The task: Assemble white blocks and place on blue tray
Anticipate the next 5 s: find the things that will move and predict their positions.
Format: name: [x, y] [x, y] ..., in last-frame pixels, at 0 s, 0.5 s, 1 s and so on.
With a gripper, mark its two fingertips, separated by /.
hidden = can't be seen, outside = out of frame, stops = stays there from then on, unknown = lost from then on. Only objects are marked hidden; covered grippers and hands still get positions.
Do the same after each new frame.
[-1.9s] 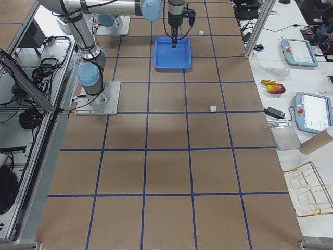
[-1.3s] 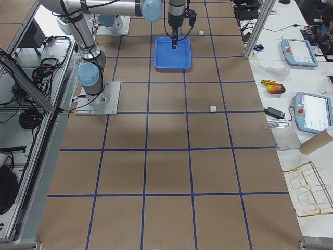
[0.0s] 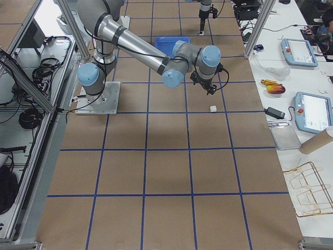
white block: [201, 33] [201, 33] [201, 33] [194, 38] [186, 44] [180, 49] [177, 51] [174, 53] stops
right gripper: [209, 94]/[205, 90] [211, 102]/[208, 97] [213, 110]/[211, 105] [213, 110]/[211, 105] [213, 111]/[212, 105] [213, 111]/[213, 106] [214, 111]/[213, 106] [214, 111]/[214, 107] [214, 109]/[214, 105] [215, 105]/[215, 102] [211, 98]/[211, 94]
left gripper: [201, 34]/[201, 31] [202, 34]/[202, 31] [202, 34]/[202, 31] [194, 40]/[194, 37] [187, 46]/[187, 43] [180, 51]/[180, 48] [177, 53]/[177, 50] [174, 55]/[174, 52] [174, 52]/[174, 48] [177, 44]/[177, 41] [178, 39]/[178, 36]

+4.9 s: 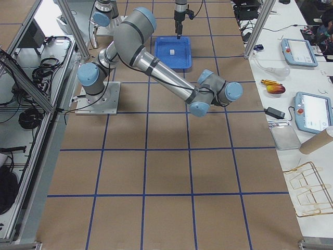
white block: hidden hidden [187, 65] [182, 61] [178, 57] [175, 55] [174, 54] [174, 55] [174, 56] hidden hidden
right gripper: [215, 103]/[215, 99] [201, 85]/[201, 81] [187, 66]/[187, 63] [182, 62]/[182, 59] [178, 58]/[178, 55] [175, 56]/[175, 53] stops

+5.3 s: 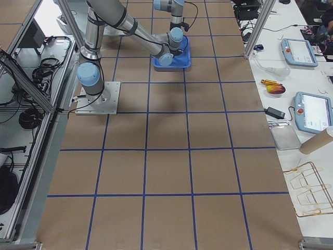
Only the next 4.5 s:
right gripper: [172, 55]/[172, 51] [172, 55]/[172, 51] [173, 54]/[173, 50] [175, 54]/[175, 50] [176, 53]/[176, 49] [179, 53]/[180, 49] [183, 53]/[183, 50] [185, 53]/[185, 50] [182, 50]/[183, 47] [181, 48]/[182, 45]

